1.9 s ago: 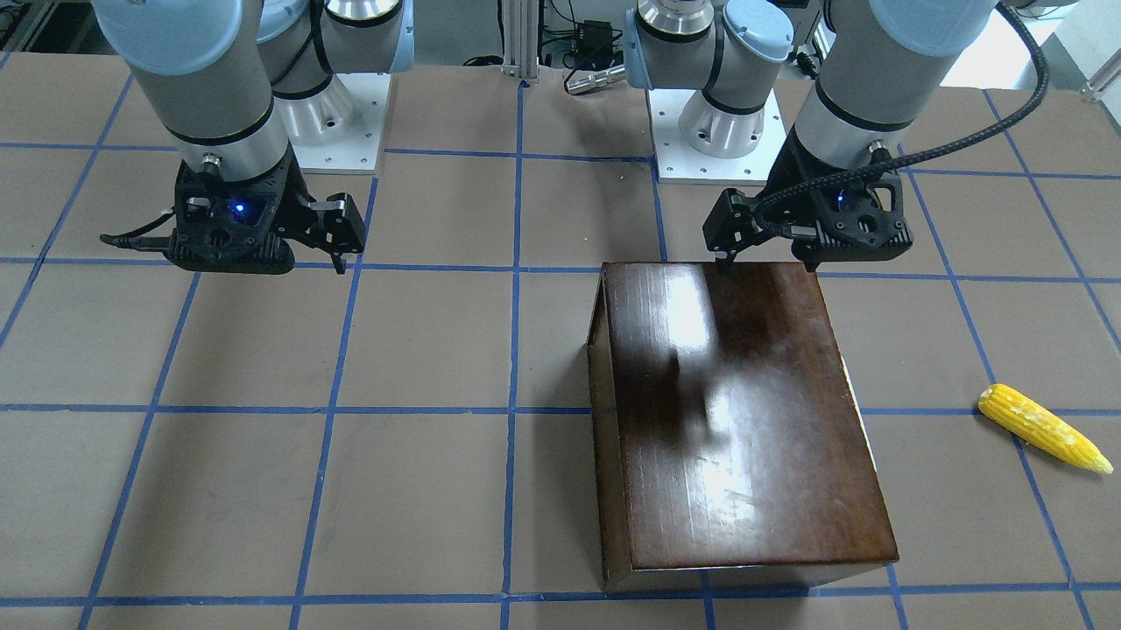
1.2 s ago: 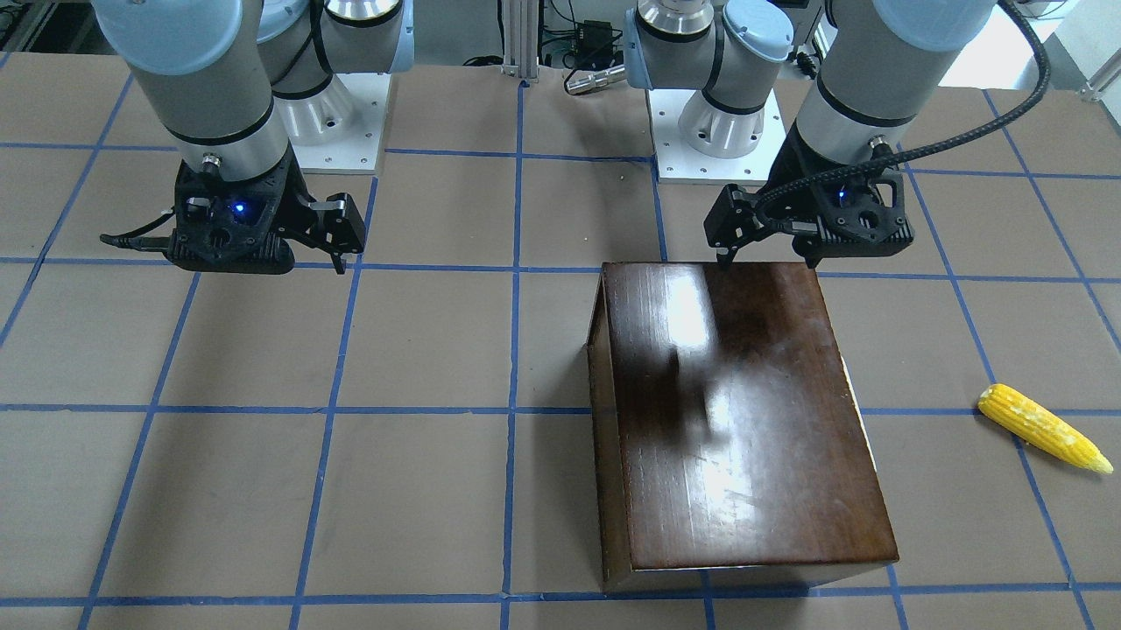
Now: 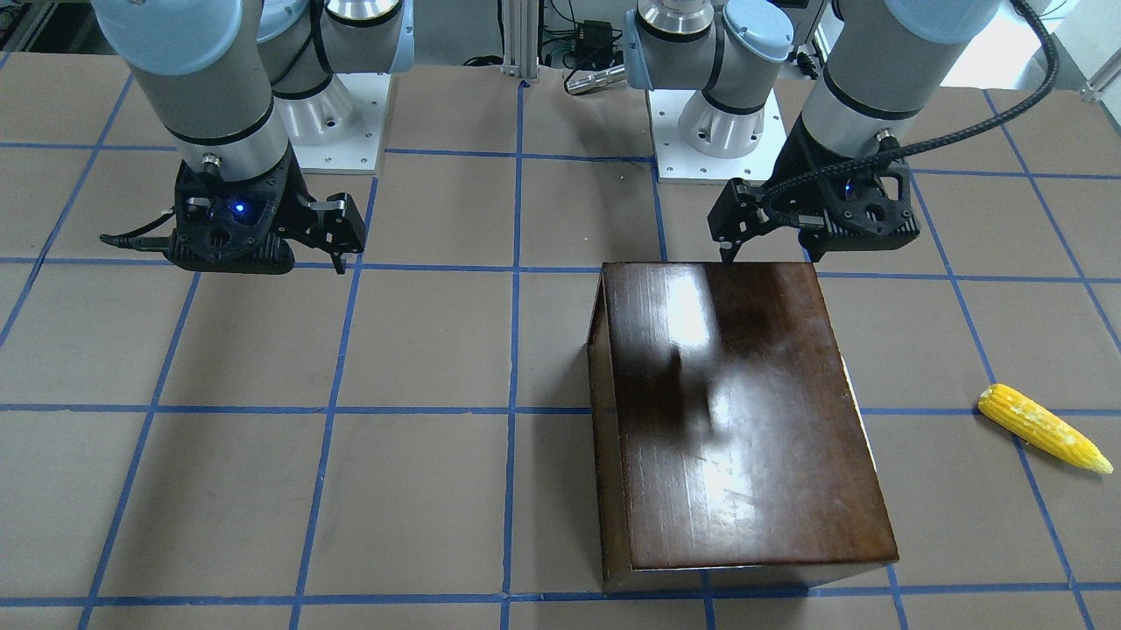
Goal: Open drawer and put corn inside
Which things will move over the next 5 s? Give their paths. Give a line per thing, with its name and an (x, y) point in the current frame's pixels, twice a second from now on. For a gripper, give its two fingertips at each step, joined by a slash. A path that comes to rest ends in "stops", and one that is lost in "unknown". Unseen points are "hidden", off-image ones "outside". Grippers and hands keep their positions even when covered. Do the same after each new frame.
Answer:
robot's left gripper: (805, 258)/(726, 260) (806, 259)/(727, 262) (807, 262)/(728, 265) (825, 271)/(746, 275) (921, 288)/(840, 291) (976, 337)/(897, 334) (993, 378)/(926, 369) (954, 410)/(898, 398) (923, 427)/(872, 414) (900, 434)/(851, 421) (892, 437)/(845, 423)

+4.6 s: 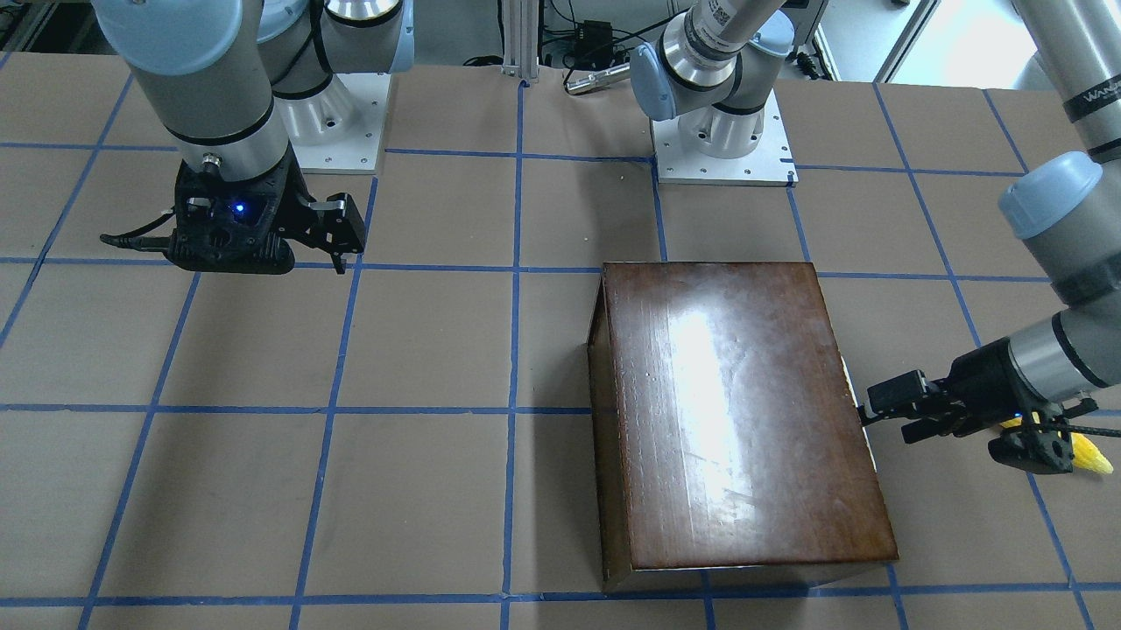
wooden drawer with white handle: (757, 423) (757, 423) (757, 423) (757, 423) (761, 423) (764, 423) (774, 423) (784, 423) (793, 423) (800, 423) (808, 423)
robot's left gripper: (899, 435)/(851, 421) (892, 437)/(844, 424) (879, 432)/(833, 419) (874, 432)/(829, 420) (878, 434)/(833, 422) (888, 433)/(841, 419) (903, 431)/(856, 418) (914, 430)/(867, 417) (927, 432)/(880, 418) (934, 433)/(886, 418) (949, 434)/(900, 419)

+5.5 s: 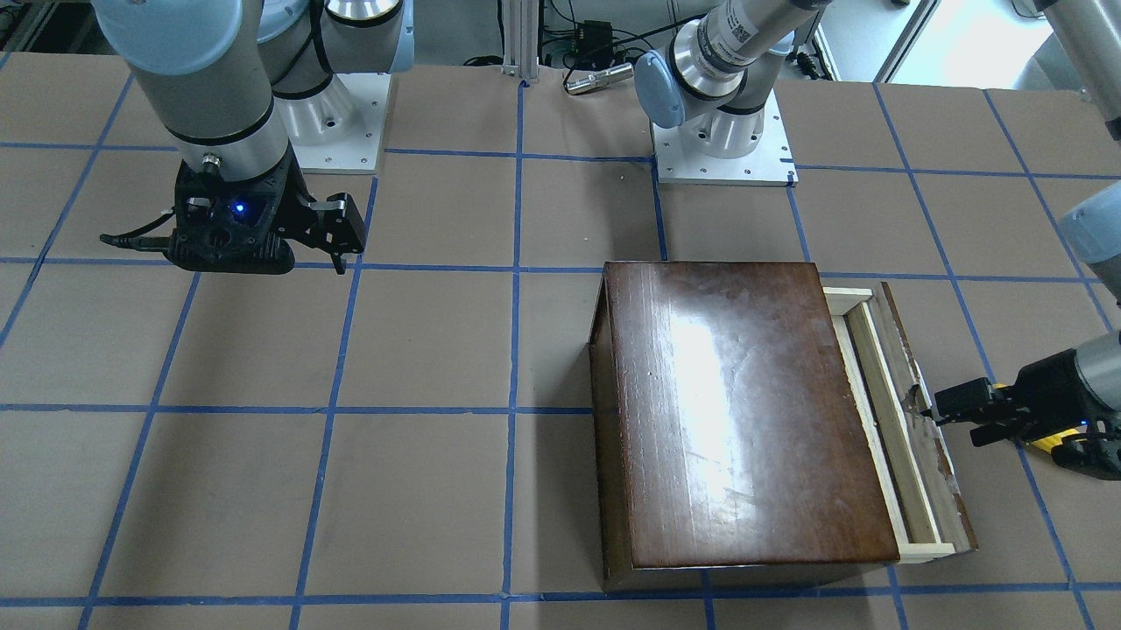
wooden drawer with white handle: (825, 423) (839, 423) (854, 423) (863, 423) stops
robot's left gripper: (967, 438)/(917, 424) (982, 441)/(933, 427) (996, 438)/(946, 425) (1007, 433)/(957, 422) (1050, 420)/(999, 412) (1084, 413)/(1041, 421) (1075, 412)/(1046, 437) (1064, 398)/(1040, 436) (1044, 394)/(1026, 436) (1037, 394)/(1019, 437) (1039, 406)/(1027, 431)

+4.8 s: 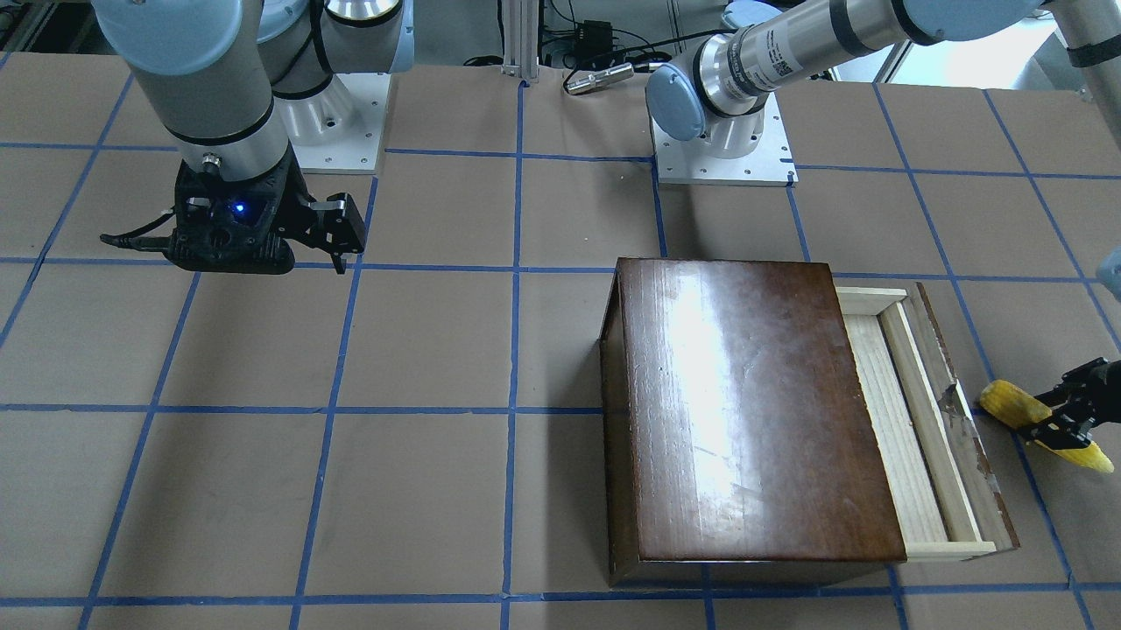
yellow corn cob: (1044, 425) (1067, 420) (1091, 415) (1075, 411) (1024, 408) (973, 405) (944, 419) (917, 432) (907, 428) stops
robot's left gripper: (1039, 401)/(1023, 437) (1049, 410)/(1039, 429) (1096, 410)/(1082, 428) outside/(1108, 392) (1038, 378)/(1019, 383) (957, 394)/(936, 395) (931, 411)/(911, 410) (910, 411)/(892, 410) (905, 407)/(882, 407) (928, 405)/(865, 405) (952, 392)/(881, 392)

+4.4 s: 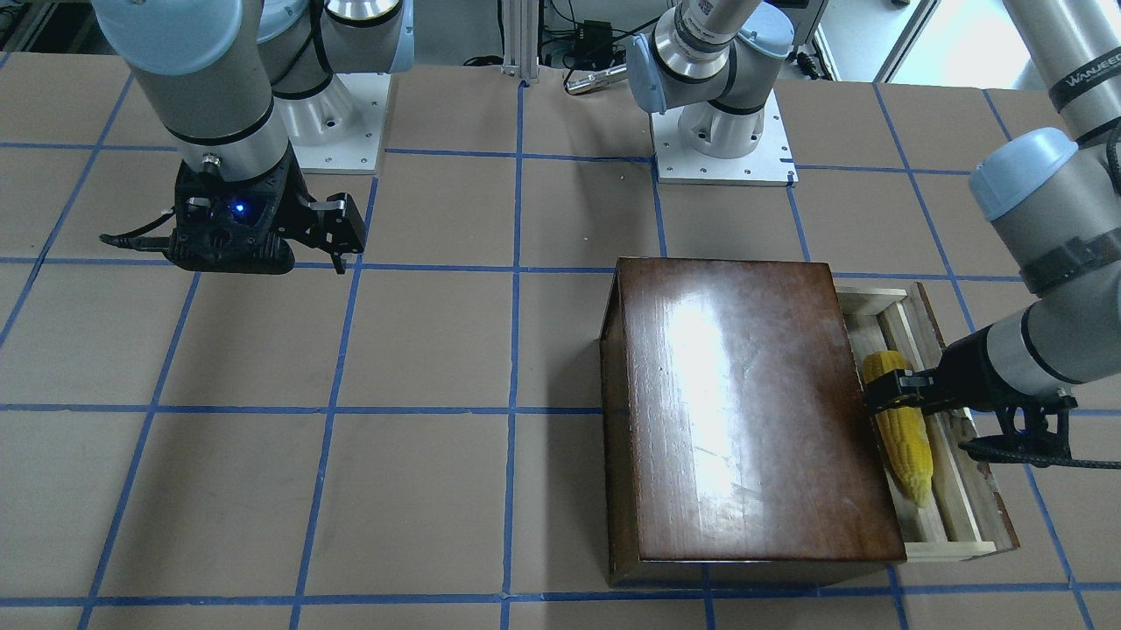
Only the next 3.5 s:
robot's left gripper: (922, 406)/(865, 406) (946, 395)/(877, 395) (971, 368)/(892, 366) (914, 332)/(828, 325) (848, 306)/(764, 301) (820, 289)/(738, 284) (810, 274)/(730, 270) (809, 270)/(730, 266)

